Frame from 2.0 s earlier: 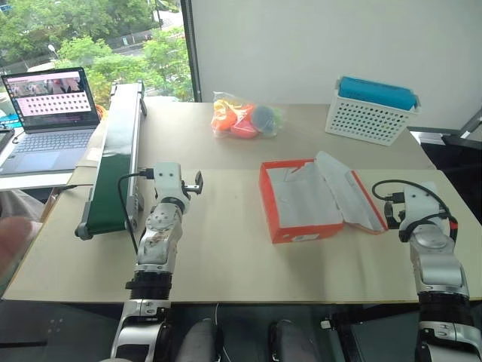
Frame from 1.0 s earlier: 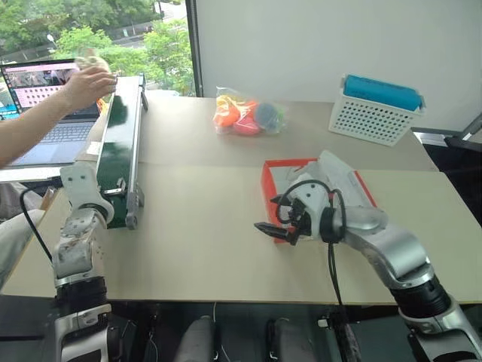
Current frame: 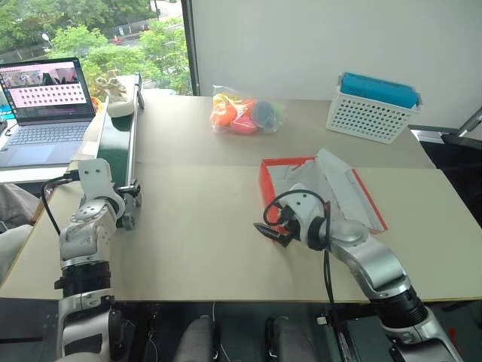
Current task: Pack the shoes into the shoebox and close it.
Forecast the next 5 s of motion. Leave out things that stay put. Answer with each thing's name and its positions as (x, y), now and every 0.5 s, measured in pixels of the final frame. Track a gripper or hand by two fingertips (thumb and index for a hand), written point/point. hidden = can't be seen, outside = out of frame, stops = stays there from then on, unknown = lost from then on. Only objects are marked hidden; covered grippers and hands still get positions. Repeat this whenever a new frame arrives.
cream patterned shoe: (117, 95) (114, 113) (112, 132) (109, 148) (107, 155) (105, 161) (111, 169) (115, 172) (130, 165) (161, 144) (205, 143)
left gripper: (92, 170)/(136, 179) (91, 164)/(136, 172) (91, 162)/(136, 170) (91, 160)/(138, 167) (92, 154)/(139, 159) (92, 148)/(141, 152) (98, 163)/(140, 167) (102, 168)/(136, 169) (119, 163)/(145, 162) (150, 145)/(172, 144) (194, 146)/(215, 147)
right gripper: (253, 224)/(272, 204) (253, 223)/(273, 203) (253, 222)/(273, 203) (254, 222)/(274, 203) (255, 222)/(275, 202) (256, 221)/(276, 201) (261, 219)/(281, 200) (266, 218)/(286, 200) (270, 199)/(288, 186) (274, 156)/(284, 154) (232, 142)/(239, 141)

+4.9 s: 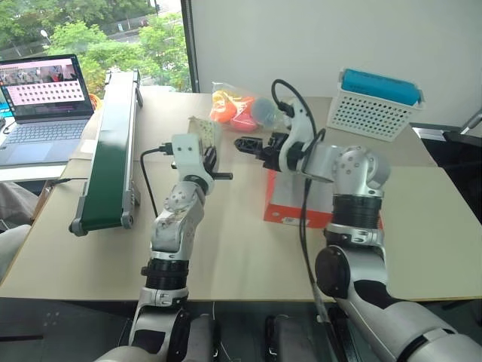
cream patterned shoe: (203, 143) (213, 144) (219, 145) (235, 143) (268, 139) (288, 156) (305, 179) (312, 192) (312, 198) (310, 202) (312, 203)
red shoebox with hinged lid: (317, 188) (314, 187) (313, 186) (313, 186) (314, 187) (315, 189) (317, 191) (319, 195) (321, 198) (322, 201) (325, 201)
left gripper: (192, 146)/(212, 146) (204, 147)/(223, 148) (211, 147)/(230, 149) (217, 147)/(237, 149) (226, 146)/(243, 151) (231, 166)/(245, 174) (235, 190)/(245, 201) (241, 203)/(250, 216) (243, 205)/(252, 219) (212, 195)/(228, 207) (134, 172)/(168, 177)
right gripper: (234, 143)/(241, 141) (225, 137)/(231, 139) (222, 135)/(227, 139) (240, 133)/(243, 137) (279, 126)/(283, 130) (297, 142)/(300, 143) (309, 163)/(312, 162) (312, 178)/(316, 172) (306, 182)/(311, 175) (286, 184)/(294, 175) (256, 207)/(271, 186)

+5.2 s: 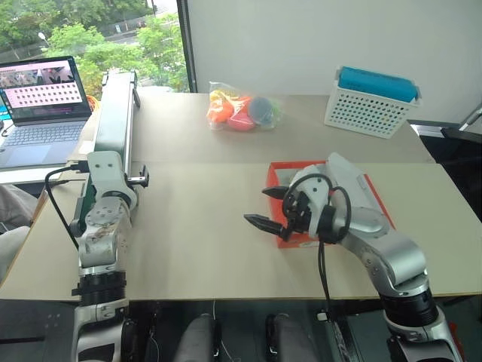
cream patterned shoe: hidden (73, 65) (120, 84) (118, 99) (115, 116) (111, 137) (108, 158) (108, 163) (189, 135) (234, 153) (235, 150)
left gripper: (103, 162)/(145, 165) (84, 170)/(127, 174) (90, 164)/(133, 170) (90, 170)/(135, 177) (87, 166)/(130, 173) (88, 167)/(132, 173) (88, 167)/(132, 174) (93, 166)/(127, 169) (174, 142)/(207, 150) (214, 157)/(245, 172) (216, 154)/(246, 169)
right gripper: (244, 216)/(261, 191) (244, 214)/(262, 191) (242, 215)/(263, 194) (246, 211)/(267, 195) (245, 211)/(267, 196) (246, 211)/(267, 197) (246, 210)/(269, 196) (249, 209)/(273, 195) (255, 161)/(273, 158) (256, 121)/(266, 129) (247, 139)/(255, 144)
hand on the left: outside (69, 69)/(91, 76) (59, 85)/(72, 87) (23, 215)/(32, 219) (25, 211)/(35, 216) (24, 212)/(35, 216) (24, 212)/(35, 216) (26, 210)/(36, 215) (20, 214)/(30, 219) (17, 216)/(26, 222) (17, 216)/(26, 222)

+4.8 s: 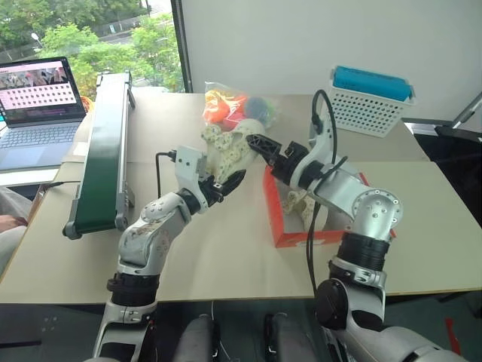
cream patterned shoe: (307, 201) (307, 201) (307, 202) (309, 202) (310, 202) (313, 204) (316, 206) (320, 207) (323, 207) (329, 209) (329, 209)
cream patterned shoe: (234, 150) (235, 149) (258, 160) (285, 174) (308, 190) (311, 195) (314, 200) (318, 204) (321, 204) (325, 206) (311, 209)
red shoebox with hinged lid: (322, 201) (322, 201) (322, 201) (323, 201) (323, 201) (326, 203) (329, 205) (332, 207) stops
left gripper: (215, 154)/(246, 170) (216, 153)/(247, 168) (225, 166)/(252, 185) (235, 182)/(258, 205) (245, 195)/(263, 222) (246, 195)/(264, 223) (247, 196)/(265, 224) (249, 196)/(266, 225) (248, 195)/(266, 224) stops
right gripper: (246, 137)/(257, 143) (247, 140)/(253, 145) (269, 149)/(274, 152) (297, 160)/(302, 160) (318, 174)/(323, 170) (318, 182)/(320, 172) (318, 189)/(318, 173) (320, 192)/(321, 170) (322, 191)/(327, 168) (326, 194)/(324, 176) (309, 200)/(305, 180)
hand on the left: (17, 216)/(26, 222) (17, 216)/(26, 222) (18, 216)/(28, 221) (19, 216)/(29, 221) (20, 216)/(30, 221) (23, 214)/(34, 219) (27, 212)/(38, 217) (30, 210)/(41, 215) (31, 210)/(41, 215) (31, 210)/(41, 215) (26, 214)/(37, 219)

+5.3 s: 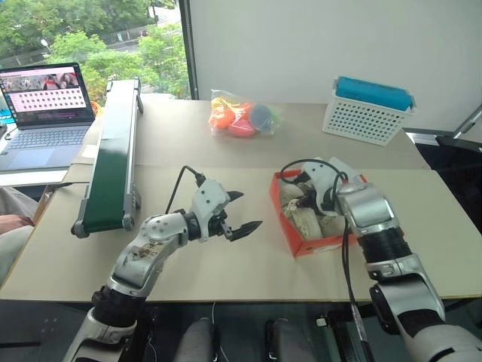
cream patterned shoe: (328, 210) (331, 210) (334, 210) (337, 211) (339, 212) (337, 211) (330, 207) (329, 206) (326, 203) (321, 194) hidden
cream patterned shoe: (300, 211) (303, 210) (307, 211) (309, 211) (311, 213) (309, 212) (304, 210) (304, 209) (303, 208) (303, 205) hidden
red shoebox with hinged lid: (331, 208) (333, 208) (336, 208) (338, 208) (341, 210) (338, 208) (331, 206) (329, 204) (325, 202) (329, 184) (316, 190)
white VR controller: hidden hidden hidden hidden hidden hidden hidden (82, 261) (59, 242) hidden hidden
left gripper: (244, 194)/(263, 221) (245, 191)/(264, 219) (247, 192)/(265, 219) (251, 193)/(267, 221) (254, 194)/(271, 224) (255, 194)/(271, 223) (256, 192)/(272, 221) (255, 190)/(271, 219) (255, 186)/(271, 215) stops
right gripper: (296, 204)/(292, 182) (305, 193)/(307, 181) (334, 202)/(339, 198) (382, 243)/(389, 240) (390, 279)/(395, 275) (386, 248)/(389, 236) (383, 244)/(388, 226) (391, 238)/(395, 233) (389, 227)/(393, 223) (394, 186)/(404, 174) (354, 189)/(361, 181)
hand on the left: (23, 216)/(33, 222) (23, 217)/(33, 222) (26, 214)/(36, 219) (29, 212)/(39, 217) (32, 210)/(42, 215) (30, 212)/(40, 217) (24, 218)/(34, 223) (23, 219)/(33, 223) outside (20, 221)/(31, 226) (22, 219)/(33, 225)
hand on the right: outside outside outside outside outside outside outside (177, 284)/(35, 261) (162, 270)/(14, 263) outside outside

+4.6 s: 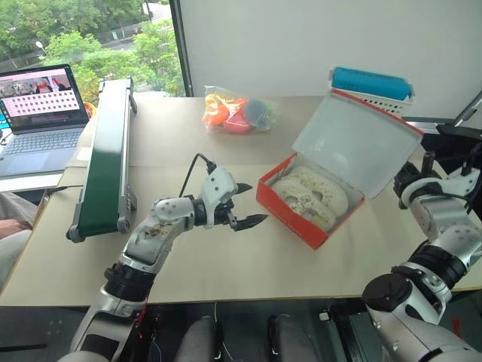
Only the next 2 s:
red shoebox with hinged lid: (330, 179) (312, 193) (305, 199) stops
left gripper: (252, 187)/(268, 216) (253, 186)/(269, 215) (253, 184)/(269, 212) (250, 182)/(268, 208) (246, 179)/(264, 204)
right gripper: (396, 176)/(407, 162) (343, 193)/(350, 186) (302, 191)/(307, 188) (287, 190)/(292, 186) (291, 191)/(294, 186)

